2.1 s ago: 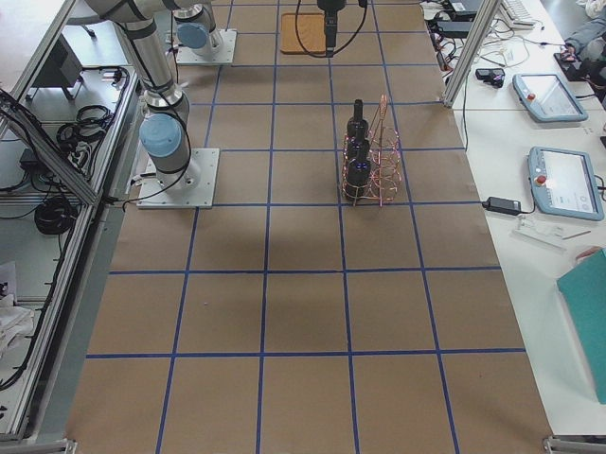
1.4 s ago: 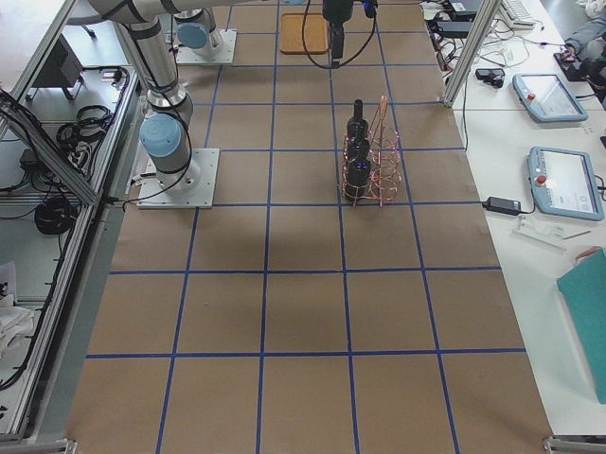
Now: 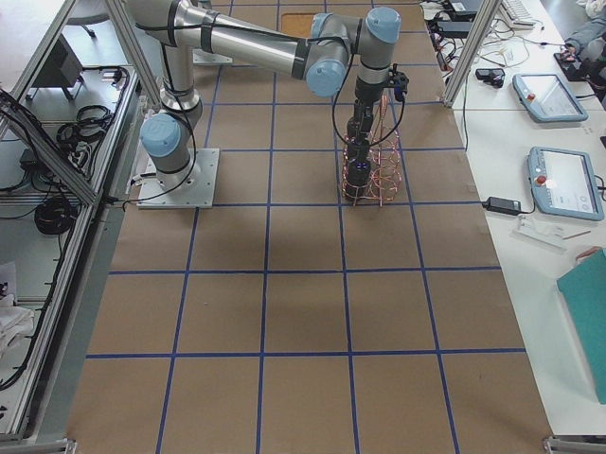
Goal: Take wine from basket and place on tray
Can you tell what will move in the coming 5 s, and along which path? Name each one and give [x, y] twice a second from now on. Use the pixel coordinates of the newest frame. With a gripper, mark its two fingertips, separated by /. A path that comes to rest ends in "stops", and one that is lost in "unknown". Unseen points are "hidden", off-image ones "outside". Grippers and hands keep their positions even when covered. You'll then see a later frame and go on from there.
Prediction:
dark wine bottle: [358, 155] [358, 155] [358, 155] [358, 155] [354, 145] [345, 117] [335, 95] [323, 81] [312, 68] [304, 63] [304, 69]
robot's right gripper: [361, 118]/[362, 136] [360, 125]/[361, 139] [362, 128]/[363, 138] [360, 129]/[361, 139] [360, 131]/[361, 138] [361, 104]/[362, 111] [324, 49]/[323, 56] [305, 26]/[302, 32] [305, 28]/[303, 33] [305, 40]/[303, 45] [305, 46]/[302, 52]

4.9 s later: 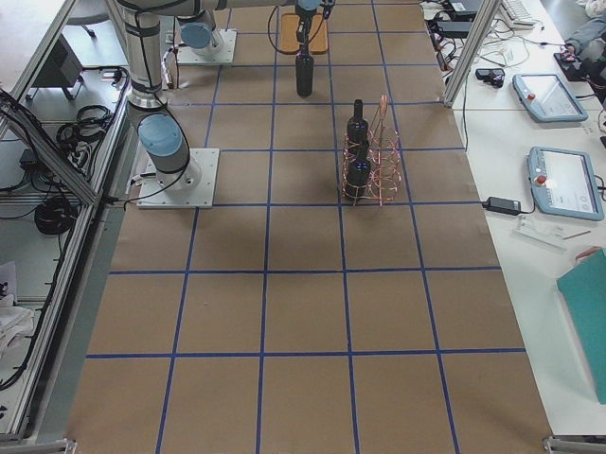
robot's left gripper: outside outside outside outside/[301, 3] [309, 9]/[302, 21] [317, 29]/[310, 40] [317, 36]/[311, 47] [315, 40]/[310, 49] [313, 42]/[309, 49] stops
robot's right gripper: [305, 46]/[303, 51] [319, 29]/[314, 44] [334, 38]/[338, 57] [326, 52]/[332, 71] [323, 55]/[327, 74] stops

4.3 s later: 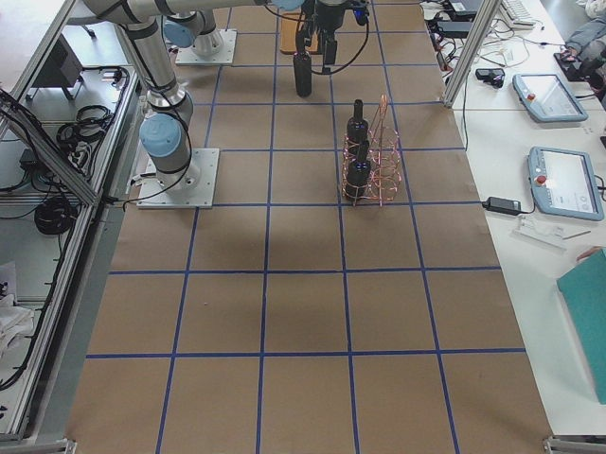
dark wine bottle: [302, 69] [303, 69] [305, 69] [306, 69] [305, 70] [304, 70] [307, 62] [315, 39] [318, 21] [313, 8] [311, 9]
robot's left gripper: [311, 45]/[309, 48] [310, 46]/[309, 46] [313, 39]/[307, 48] [312, 37]/[305, 48] [310, 41]/[303, 50] [307, 43]/[302, 50] [305, 45]/[303, 49] [315, 20]/[313, 24] outside outside outside

